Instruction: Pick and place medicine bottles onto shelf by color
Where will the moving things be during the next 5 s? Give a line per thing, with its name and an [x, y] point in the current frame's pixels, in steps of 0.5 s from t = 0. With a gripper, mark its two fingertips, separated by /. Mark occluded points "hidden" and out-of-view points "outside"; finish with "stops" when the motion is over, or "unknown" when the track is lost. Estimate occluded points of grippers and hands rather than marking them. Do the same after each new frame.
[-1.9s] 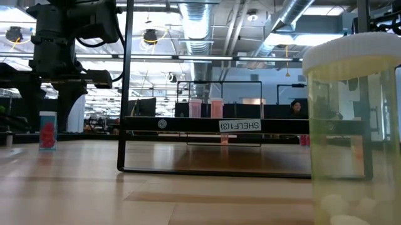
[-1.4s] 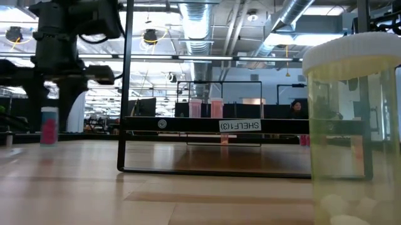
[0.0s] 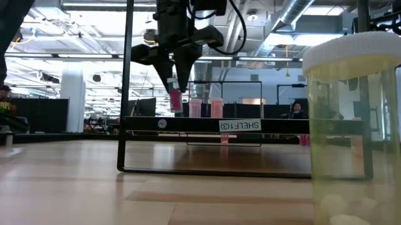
blue bottle with red pills: [175, 95] [181, 104] [185, 109] [188, 110] [190, 110] [192, 110] stops
robot's left gripper: [173, 94]/[181, 93] [181, 101]/[190, 99] [183, 108]/[192, 107] [185, 108]/[194, 107] [187, 109]/[200, 106] [180, 86]/[201, 82] [125, 50]/[142, 49] [6, 64]/[39, 66] outside outside outside

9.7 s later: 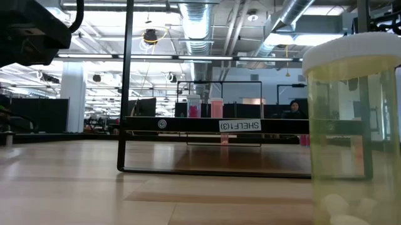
yellow bottle with white cap: hidden hidden [48, 121] [103, 108] [158, 94] [175, 97] [183, 103] [188, 106] stops
robot's left gripper: outside outside [49, 114]/[63, 114] [122, 82]/[133, 81] [156, 88]/[165, 87] [182, 96]/[192, 95] [183, 100]/[193, 99] [182, 101]/[195, 100] [176, 90]/[199, 87] [138, 54]/[159, 55] [41, 37]/[71, 41]

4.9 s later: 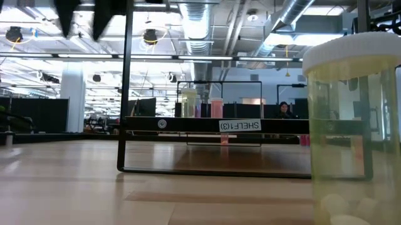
salmon-pink bottle with white cap: hidden hidden hidden hidden hidden hidden hidden hidden hidden [38, 137] [90, 110]
robot's left gripper: [66, 39]/[91, 41] outside/[6, 45] outside outside outside/[8, 141] outside/[11, 177] outside outside outside [39, 139]/[53, 136] [107, 107]/[115, 104]

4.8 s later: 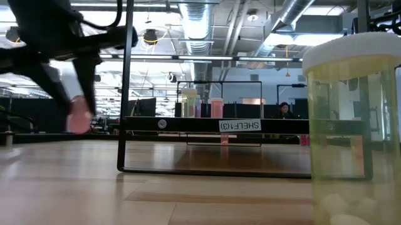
salmon-pink bottle with white cap: [79, 115] [107, 103] [130, 92] [133, 88] [135, 86] [136, 93] [123, 108] [104, 126] [105, 132] stops
robot's left gripper: [81, 118]/[91, 116] [124, 90]/[129, 87] [131, 93]/[136, 91] [124, 108]/[129, 107] [137, 74]/[141, 72] [135, 84]/[139, 83] [134, 82]/[139, 80] [108, 118]/[113, 118] [108, 127]/[113, 126] [105, 128]/[118, 126] [93, 126]/[118, 121]

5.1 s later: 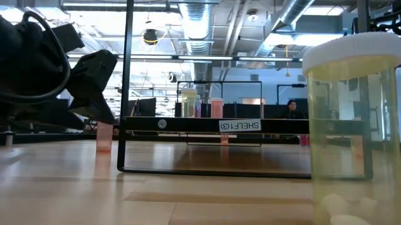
salmon-pink bottle with white cap: [105, 133] [105, 133] [105, 133] [105, 133] [105, 133] [105, 133] [107, 131] [112, 126] [116, 122] [129, 109] [147, 91]
robot's left gripper: [86, 126]/[113, 121] [47, 105]/[81, 100] [48, 74]/[80, 71] [89, 92]/[115, 90] [87, 112]/[120, 112] [89, 125]/[123, 124] [90, 128]/[119, 127] [99, 128]/[111, 128] [105, 123]/[118, 122] [122, 105]/[134, 104] [143, 88]/[155, 85]

